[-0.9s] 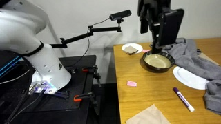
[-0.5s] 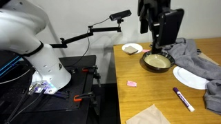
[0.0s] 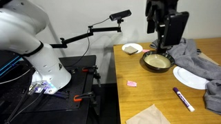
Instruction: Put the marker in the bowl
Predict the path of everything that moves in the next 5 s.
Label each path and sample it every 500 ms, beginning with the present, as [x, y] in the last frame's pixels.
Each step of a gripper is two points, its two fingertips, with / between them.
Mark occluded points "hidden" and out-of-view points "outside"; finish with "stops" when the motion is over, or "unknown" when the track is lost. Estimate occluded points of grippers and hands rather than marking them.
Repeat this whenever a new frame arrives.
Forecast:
gripper: [162, 52]/[152, 34] [177, 51]/[175, 34] [185, 62]/[193, 47] [181, 78]/[198, 67] [177, 85]/[193, 77] [178, 87]/[194, 80] [179, 94]/[197, 88] [179, 98]/[197, 94] [177, 99]/[194, 97] [176, 102]/[188, 100] [181, 102]/[184, 101]

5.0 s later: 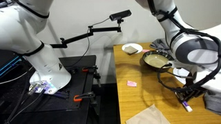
purple and white marker: [182, 100] [190, 92] [187, 77] [184, 61] [179, 47] [165, 46] [156, 47] [156, 52] [157, 60] stops
gripper: [181, 102]/[184, 101] [188, 95]/[192, 94] [201, 77]/[204, 75] [196, 59]/[196, 57] [180, 49]/[180, 47] [166, 47]/[165, 45] [157, 49]/[156, 47] [157, 54]/[156, 52] [160, 58]/[159, 55] [161, 59]/[158, 52] [164, 51]/[161, 43]

